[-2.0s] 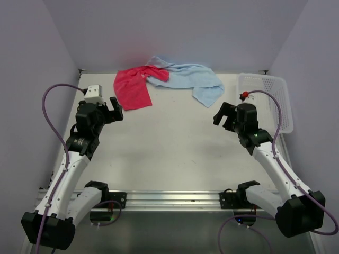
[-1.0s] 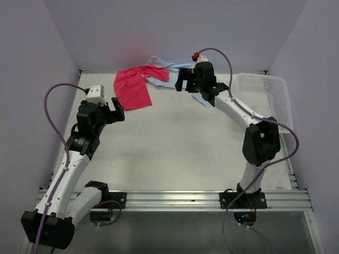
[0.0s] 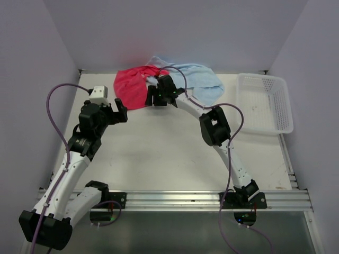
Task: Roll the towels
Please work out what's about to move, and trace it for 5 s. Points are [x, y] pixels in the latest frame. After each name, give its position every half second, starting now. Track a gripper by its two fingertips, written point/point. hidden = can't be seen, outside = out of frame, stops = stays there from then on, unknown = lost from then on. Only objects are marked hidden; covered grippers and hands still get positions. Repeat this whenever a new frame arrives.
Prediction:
red towel: [136, 85] [136, 85] [137, 86] [148, 94] [159, 105] [168, 116] [170, 117] [169, 117] [168, 109] [166, 102] [163, 119]
robot's left gripper: [107, 109]/[126, 108] [109, 109]/[128, 109] [108, 109]/[128, 109] [103, 108]/[123, 107] [104, 109]/[124, 108] [130, 107]/[146, 106] [151, 85]/[166, 88] [156, 88]/[164, 90] [158, 86]/[158, 86] [144, 63]/[144, 63] [128, 119]/[134, 116]
robot's right gripper: [146, 105]/[154, 105] [147, 104]/[150, 104] [148, 105]/[148, 105] [158, 114]/[158, 114] [183, 137]/[183, 137] [192, 153]/[192, 153] [189, 152]/[189, 152] [190, 152]/[190, 152] [190, 150]/[190, 150] [196, 126]/[196, 126] [203, 141]/[203, 141]

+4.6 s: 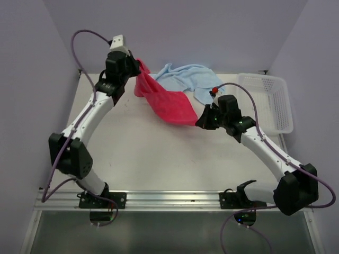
red towel: [166, 101] [162, 121] [159, 142] [160, 141] [160, 141] [161, 141] [159, 139] [148, 123] [136, 106] [115, 94] [84, 96]
robot's left gripper: [139, 64]/[139, 64] [127, 126]/[135, 122] [119, 114]/[129, 110] [139, 115]/[149, 113] [160, 118]/[169, 118] [169, 123]/[178, 125] [171, 127]/[172, 127] [162, 117]/[162, 117] [127, 88]/[127, 88] [78, 71]/[78, 71] [24, 53]/[24, 53]
robot's right gripper: [196, 124]/[197, 124] [204, 146]/[205, 146] [209, 151]/[209, 151] [211, 138]/[211, 138] [214, 141]/[214, 141] [213, 142]/[213, 142] [212, 142]/[212, 142] [207, 132]/[207, 132] [179, 83]/[179, 83] [138, 56]/[138, 56] [125, 49]/[125, 49]

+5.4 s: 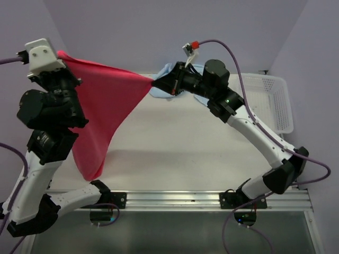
red towel: [99, 108] [124, 118] [150, 128] [171, 137] [171, 137] [171, 137] [171, 137] [169, 132] [168, 128] [166, 123] [169, 127]
robot's left gripper: [57, 56]/[57, 56] [145, 45]/[145, 45] [162, 74]/[179, 79] [123, 119]/[135, 116] [120, 144]/[127, 142] [123, 144]/[130, 142] [122, 143]/[128, 141] [126, 138]/[126, 138] [119, 118]/[119, 118] [106, 113]/[106, 113] [118, 123]/[118, 123]
robot's right gripper: [153, 83]/[153, 83] [187, 112]/[187, 112] [219, 128]/[219, 128] [216, 129]/[216, 129] [215, 130]/[215, 130] [215, 132]/[215, 132] [217, 131]/[217, 131] [218, 131]/[218, 131] [224, 121]/[224, 121] [225, 111]/[225, 111] [222, 119]/[222, 119]

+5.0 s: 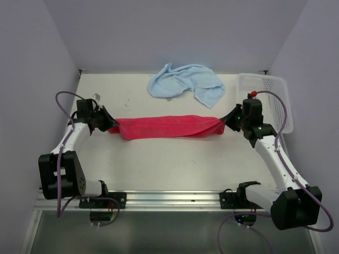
robot's left gripper: [119, 124]/[119, 124] [130, 125]/[131, 124] [129, 125]/[137, 122] [123, 129]/[131, 126] [116, 131]/[122, 128] [116, 135]/[120, 132] [117, 133]/[121, 131] [119, 130]/[124, 127] [120, 129]/[125, 127] [122, 128]/[124, 127] [121, 119]/[121, 119]

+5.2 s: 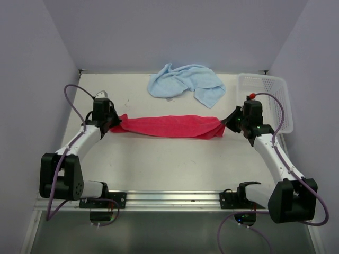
red towel: [171, 126] [163, 106] [163, 108] [163, 130] [163, 136] [163, 134] [163, 132] stops
robot's left gripper: [119, 119]/[119, 119] [96, 84]/[96, 84] [93, 100]/[93, 100] [100, 138]/[100, 138] [101, 144]/[101, 144] [100, 134]/[100, 134] [101, 124]/[101, 124] [105, 118]/[105, 118] [106, 117]/[106, 117] [108, 116]/[108, 116] [109, 116]/[109, 116]
robot's right gripper: [222, 122]/[223, 122] [228, 97]/[229, 97] [228, 102]/[228, 102] [225, 143]/[225, 143] [225, 153]/[225, 153] [226, 146]/[226, 146] [226, 134]/[226, 134] [226, 130]/[226, 130] [225, 128]/[225, 128] [224, 127]/[224, 127] [223, 126]/[224, 126]

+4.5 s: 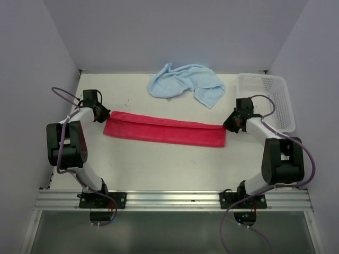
red towel: [164, 130] [164, 130] [163, 130] [163, 130] [163, 130] [163, 130] [163, 130] [170, 129] [179, 128] [170, 128] [164, 129]
robot's left gripper: [108, 116]/[108, 116] [109, 116]/[109, 116] [109, 112]/[110, 111] [107, 108]/[110, 105] [96, 96]/[103, 91] [107, 106]/[116, 102] [109, 109]/[118, 106] [108, 108]/[118, 105] [111, 108]/[120, 106] stops
robot's right gripper: [224, 127]/[224, 127] [223, 126]/[224, 126] [222, 122]/[224, 123] [219, 116]/[224, 120] [219, 116]/[227, 120] [220, 136]/[228, 140] [217, 135]/[220, 136] [225, 131]/[225, 131] [234, 112]/[234, 112] [194, 110]/[194, 110] [163, 113]/[163, 113]

